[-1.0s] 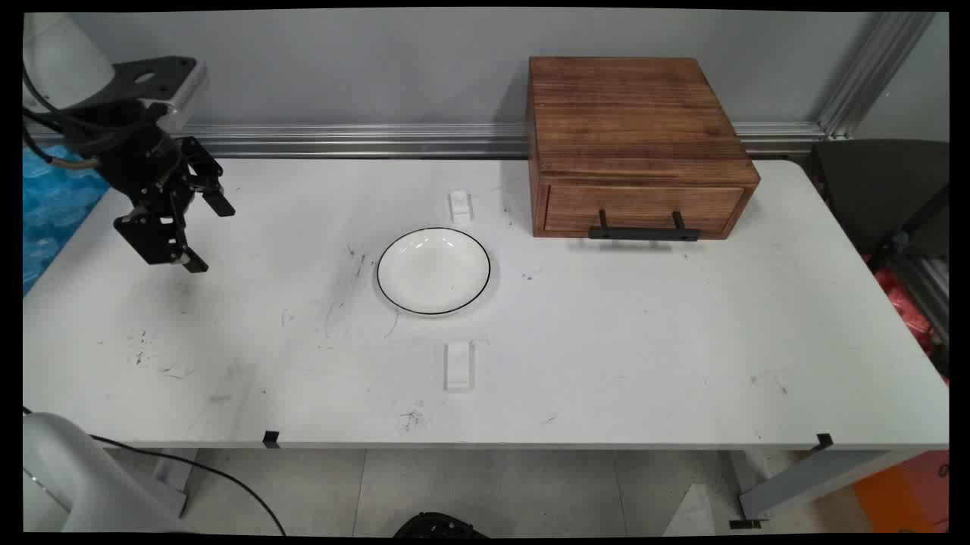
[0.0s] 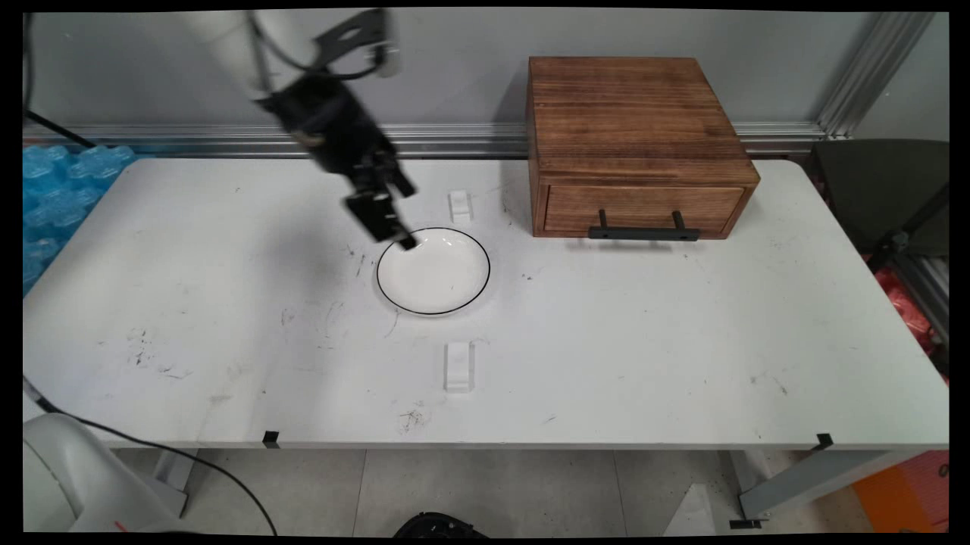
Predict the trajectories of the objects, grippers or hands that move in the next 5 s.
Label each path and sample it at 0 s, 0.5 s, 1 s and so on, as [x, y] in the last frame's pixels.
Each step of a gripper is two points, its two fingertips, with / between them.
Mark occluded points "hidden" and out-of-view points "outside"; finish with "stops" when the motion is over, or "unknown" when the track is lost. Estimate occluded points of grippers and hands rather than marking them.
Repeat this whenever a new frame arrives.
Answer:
wooden drawer with black handle: [640, 203] [640, 203] [640, 203] [640, 203] [640, 203] [640, 203] [642, 211] [647, 225] [655, 242] [664, 263] [671, 279]
black robot gripper: [409, 244]/[409, 192] [539, 232]/[526, 181] [608, 234]/[591, 184] [646, 251]/[627, 199] [659, 265]/[640, 212] [659, 278]/[641, 222] [660, 296]/[642, 238] [659, 325]/[643, 262] [659, 359]/[643, 290] [668, 403]/[651, 328] [681, 439]/[661, 359]

